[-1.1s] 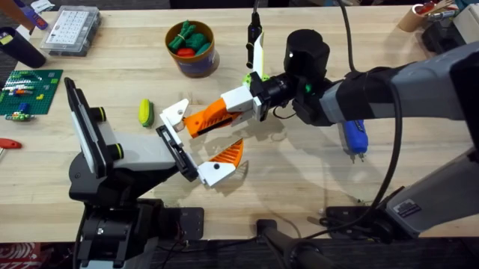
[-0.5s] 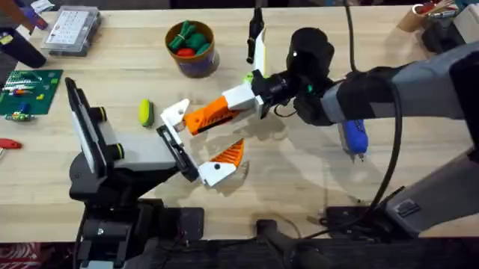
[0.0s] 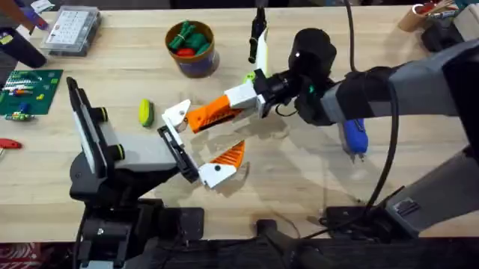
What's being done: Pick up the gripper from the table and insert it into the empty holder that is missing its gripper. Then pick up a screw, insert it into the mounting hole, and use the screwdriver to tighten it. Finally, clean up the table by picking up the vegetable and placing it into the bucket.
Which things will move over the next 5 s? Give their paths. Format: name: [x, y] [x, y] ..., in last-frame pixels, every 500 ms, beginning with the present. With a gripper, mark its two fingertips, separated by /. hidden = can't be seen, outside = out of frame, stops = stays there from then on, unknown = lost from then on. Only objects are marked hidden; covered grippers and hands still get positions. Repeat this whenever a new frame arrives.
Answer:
left gripper: [245, 139]/[219, 103] [247, 149]/[226, 109] [250, 158]/[231, 116] [248, 156]/[229, 115] [248, 155]/[228, 116] [250, 163]/[233, 121] [251, 166]/[235, 123] [251, 165]/[234, 122] [251, 163]/[233, 121] [250, 161]/[232, 119] [249, 157]/[230, 117]
right gripper: [189, 120]/[195, 129] [188, 127]/[194, 133] [191, 131]/[197, 136] [188, 131]/[194, 135] [190, 129]/[198, 134] [196, 115]/[207, 132] [203, 110]/[214, 131] [212, 116]/[221, 132] [218, 121]/[225, 131] [217, 122]/[222, 130] [214, 121]/[220, 129]

